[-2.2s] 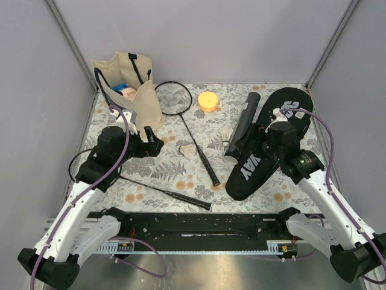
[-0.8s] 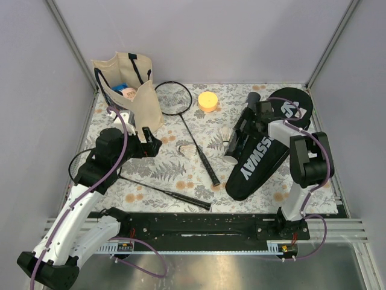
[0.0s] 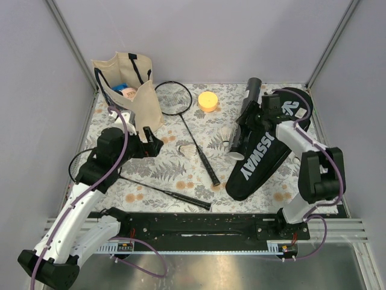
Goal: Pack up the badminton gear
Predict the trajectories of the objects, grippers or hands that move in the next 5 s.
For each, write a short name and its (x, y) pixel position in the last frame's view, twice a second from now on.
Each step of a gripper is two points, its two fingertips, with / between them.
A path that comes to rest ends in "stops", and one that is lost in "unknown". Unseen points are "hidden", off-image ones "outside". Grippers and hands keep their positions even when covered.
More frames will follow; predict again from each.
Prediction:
black shuttlecock tube: (245, 119) (218, 133) (192, 147) (185, 148) (164, 143) (141, 139) (144, 139) (143, 139) (142, 139) (139, 139) (143, 147)
translucent tube lid: (236, 156) (225, 181) (214, 200) (211, 199) (206, 181) (199, 162) (200, 163) (202, 164) (204, 165) (211, 159) (232, 139)
robot's left gripper: (143, 142)/(162, 142) (163, 140)/(178, 138) (182, 145)/(192, 142) (182, 144)/(188, 141) (160, 143)/(168, 136) (138, 141)/(143, 132) (141, 142)/(146, 133) (140, 144)/(144, 134) (140, 142)/(145, 131) (136, 142)/(144, 132) (140, 151)/(149, 141)
robot's right gripper: (238, 122)/(249, 128) (210, 143)/(220, 145) (189, 158)/(196, 157) (185, 161)/(192, 159) (199, 160)/(208, 157) (206, 162)/(210, 162) (200, 159)/(200, 159) (202, 160)/(202, 160) (206, 166)/(206, 166) (211, 163)/(211, 163) (233, 130)/(233, 130)

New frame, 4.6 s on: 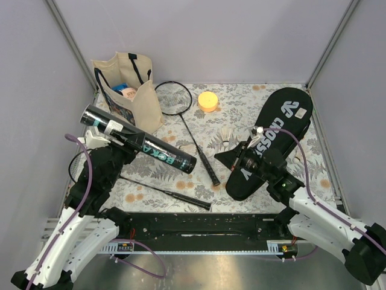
black shuttlecock tube: (138, 139) (144, 150) (147, 153) (150, 156) (150, 157) (150, 158) (148, 159) (147, 159) (149, 156) stops
translucent tube lid: (213, 156) (239, 132) stops
white shuttlecock: (226, 137) (226, 137) (223, 137) (221, 138) (225, 138) (228, 139) (231, 140) (224, 144) (210, 144) hidden hidden
robot's left gripper: (136, 143)/(144, 133) (140, 153)/(149, 143) (142, 157)/(151, 147) (144, 159)/(153, 149) (144, 161)/(153, 151) (144, 161)/(153, 151) (143, 164)/(148, 150) (144, 166)/(143, 151) (147, 166)/(142, 150) (152, 165)/(147, 149) (151, 164)/(146, 148)
robot's right gripper: (215, 155)/(215, 155) (237, 125)/(237, 125) (236, 125)/(240, 126) (218, 118)/(228, 117) (213, 124)/(222, 121) (220, 134)/(226, 132) (227, 136)/(227, 136) (226, 137)/(226, 137) (216, 137)/(216, 137) (203, 142)/(203, 142) (189, 144)/(189, 144)

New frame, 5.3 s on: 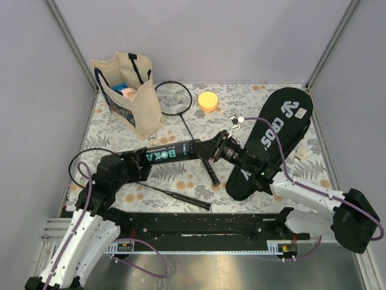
black shuttlecock tube: (148, 156) (148, 154) (141, 157) (140, 160) (140, 162) (137, 161) (136, 160) stops
white shuttlecock: (302, 154) (302, 154) (302, 154) hidden (302, 154) (302, 154) (300, 154) (298, 154) (293, 150) (275, 141) (242, 131)
robot's left gripper: (151, 164)/(146, 149) (147, 162)/(142, 148) (138, 164)/(135, 150) (139, 170)/(137, 155) (137, 170)/(136, 155) (135, 168)/(135, 153) (134, 168)/(134, 152) (134, 167)/(134, 152) (133, 167)/(132, 152) (132, 167)/(130, 151) (133, 170)/(130, 154)
robot's right gripper: (190, 146)/(193, 144) (203, 142)/(209, 142) (240, 135)/(251, 140) (287, 122)/(303, 127) (294, 136)/(312, 140) (292, 140)/(308, 147) (293, 138)/(307, 145) (295, 143)/(298, 145) (298, 141)/(298, 141) (287, 128)/(287, 128) (244, 118)/(244, 118)

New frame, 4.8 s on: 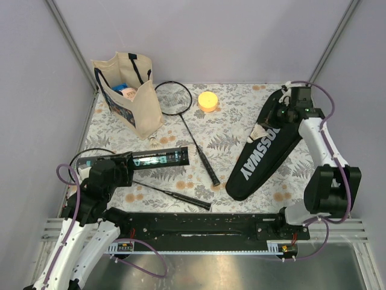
black shuttlecock tube: (133, 161) (137, 161) (144, 159) (144, 158) (145, 156) (146, 155) (143, 156) (136, 155) (119, 157) (109, 162) (107, 163)
white shuttlecock: (256, 134) (224, 126) (210, 129) (204, 135) (198, 142) (192, 146) hidden hidden hidden hidden hidden
robot's left gripper: (132, 169)/(129, 153) (137, 171)/(133, 155) (142, 168)/(139, 152) (144, 167)/(140, 151) (144, 167)/(140, 151) (145, 165)/(141, 149) (144, 165)/(140, 149) (138, 164)/(133, 149) (117, 165)/(111, 150) (110, 172)/(105, 157) (109, 172)/(104, 157)
robot's right gripper: (259, 123)/(259, 123) (232, 118)/(232, 118) (220, 121)/(220, 121) (220, 127)/(220, 127) (213, 135)/(213, 135) (196, 142)/(196, 142) (189, 143)/(191, 143) (199, 144)/(204, 145) (193, 148)/(202, 150) (183, 148)/(190, 150) (185, 149)/(187, 150)

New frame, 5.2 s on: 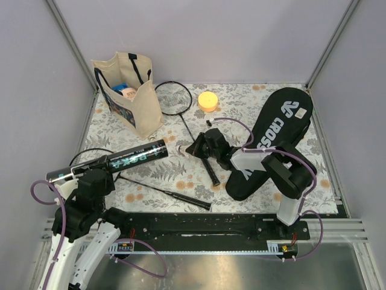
black shuttlecock tube: (107, 163) (115, 163) (126, 160) (135, 158) (135, 157) (134, 155) (129, 156) (123, 154) (120, 152) (116, 150) (112, 150)
white shuttlecock: (185, 150) (190, 144) (195, 151) (189, 153) hidden hidden hidden hidden (172, 138) (168, 135) (166, 134)
robot's left gripper: (109, 172)/(104, 157) (115, 172)/(112, 156) (125, 168)/(123, 152) (135, 167)/(133, 151) (134, 165)/(133, 150) (134, 164)/(133, 148) (126, 164)/(124, 149) (124, 164)/(120, 148) (119, 159)/(111, 144) (116, 159)/(107, 144) (113, 158)/(104, 144)
robot's right gripper: (187, 150)/(187, 150) (199, 145)/(199, 145) (202, 155)/(202, 155) (193, 157)/(193, 157) (184, 157)/(184, 157) (182, 156)/(183, 155) (188, 157)/(191, 156) (190, 152)/(195, 152) (172, 138)/(180, 141) (160, 149)/(170, 151) (157, 144)/(165, 145)

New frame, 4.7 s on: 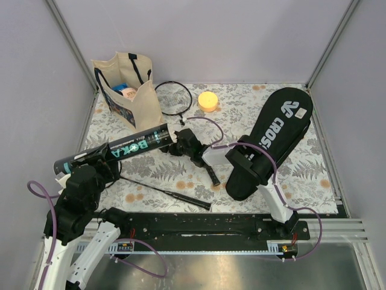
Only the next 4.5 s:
black shuttlecock tube: (114, 150) (111, 150) (110, 151) (125, 154) (135, 154) (143, 154) (148, 153) (148, 152) (146, 151) (145, 151)
white shuttlecock: (167, 135) (165, 134) (164, 136) (176, 144) (184, 148) (191, 150) (194, 152) hidden hidden hidden
white shuttlecock: hidden hidden (165, 146) (201, 126) (206, 134) (208, 145) (206, 151) (201, 151) (196, 151) (195, 152)
robot's left gripper: (115, 158)/(106, 144) (112, 158)/(103, 144) (112, 159)/(103, 145) (125, 163)/(119, 147) (137, 161)/(131, 145) (144, 161)/(139, 145) (147, 161)/(144, 145) (148, 160)/(145, 144) (144, 159)/(141, 143) (142, 158)/(139, 143)
robot's right gripper: (158, 147)/(167, 148) (158, 143)/(162, 144) (169, 150)/(169, 150) (207, 131)/(207, 131) (223, 149)/(223, 149) (222, 152)/(222, 152) (211, 155)/(211, 155) (205, 151)/(205, 151) (201, 148)/(201, 148) (199, 147)/(200, 147)

